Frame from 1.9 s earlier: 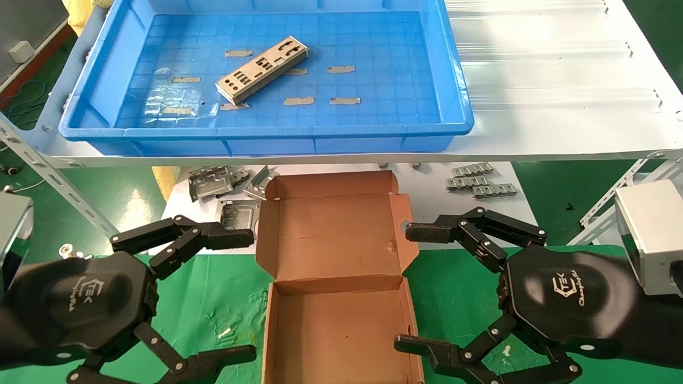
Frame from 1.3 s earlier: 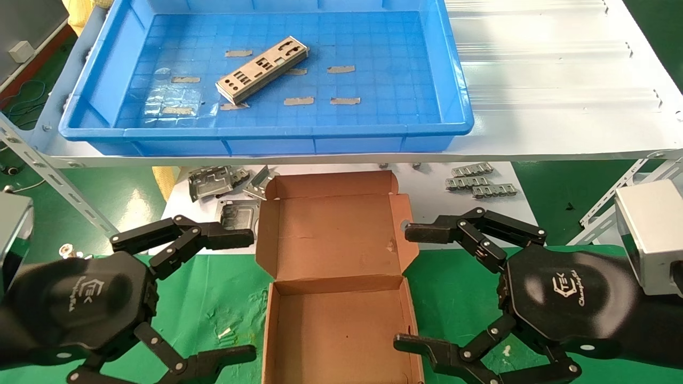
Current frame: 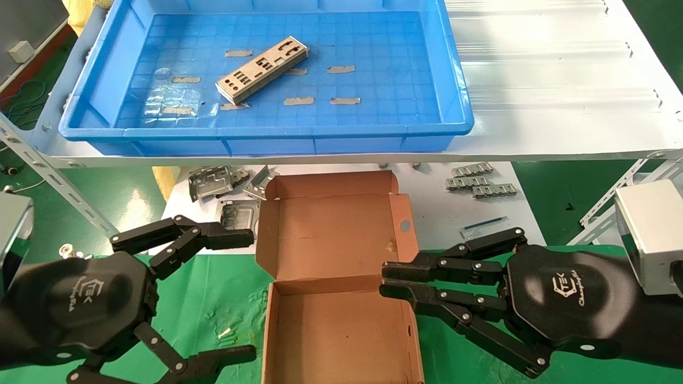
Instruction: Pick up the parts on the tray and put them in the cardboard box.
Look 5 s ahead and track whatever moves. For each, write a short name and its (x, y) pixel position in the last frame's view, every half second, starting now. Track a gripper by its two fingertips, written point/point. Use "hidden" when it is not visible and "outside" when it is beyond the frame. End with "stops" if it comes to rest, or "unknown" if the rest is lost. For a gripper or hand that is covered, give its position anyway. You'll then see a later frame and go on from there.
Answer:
metal I/O shield plate: (263, 69) (263, 69) (263, 69) (263, 69) (263, 69) (263, 69) (263, 69) (266, 57) (270, 42) (274, 28) (303, 91)
robot's left gripper: (240, 337)/(239, 244) (251, 210)/(237, 142) (270, 104)/(248, 57) (285, 74)/(257, 37) (274, 62)/(242, 31) (277, 70)/(246, 40) (279, 76)/(251, 48) (281, 73)/(261, 53) (278, 59)/(266, 47) (289, 36)/(279, 23) (317, 97)/(311, 79)
robot's right gripper: (421, 293)/(422, 275) (420, 286)/(421, 281) (420, 286)/(421, 281) (420, 286)/(421, 281) (420, 286)/(421, 281) (421, 293)/(422, 274) (426, 314)/(429, 258) (435, 330)/(437, 248) stops

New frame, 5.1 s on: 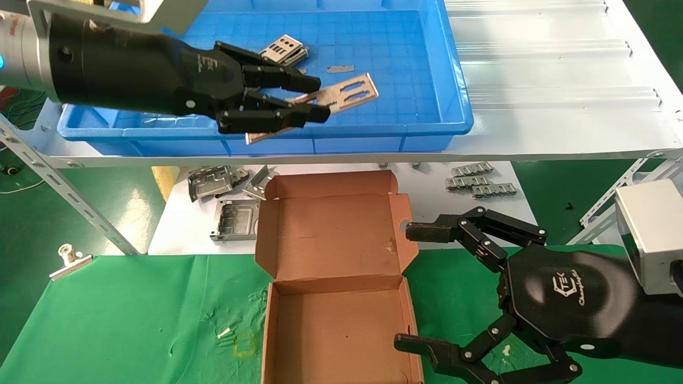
metal I/O shield plate: (311, 108) (316, 226) (326, 261) (336, 296) (341, 309) stops
robot's left gripper: (315, 109)/(310, 90) (312, 230)/(311, 208) (336, 308)/(337, 287) (347, 318)/(347, 300) (351, 321)/(350, 300) (359, 328)/(357, 291) (357, 328)/(353, 274) (350, 321)/(345, 265) (328, 304)/(320, 246) (296, 298)/(288, 234) (260, 315)/(256, 236)

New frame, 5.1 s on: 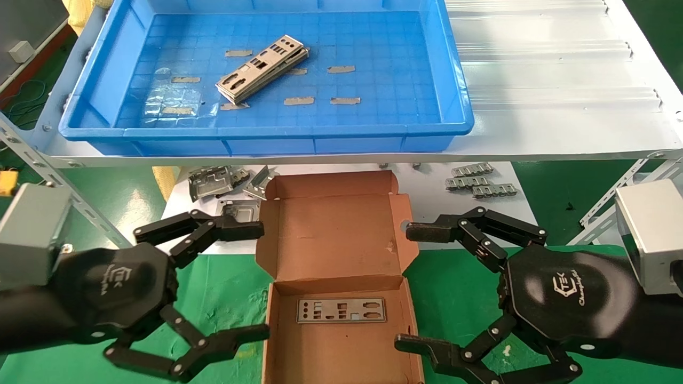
robot's left gripper: (254, 322)/(250, 240) (237, 350)/(237, 253) (239, 345)/(239, 251) stops

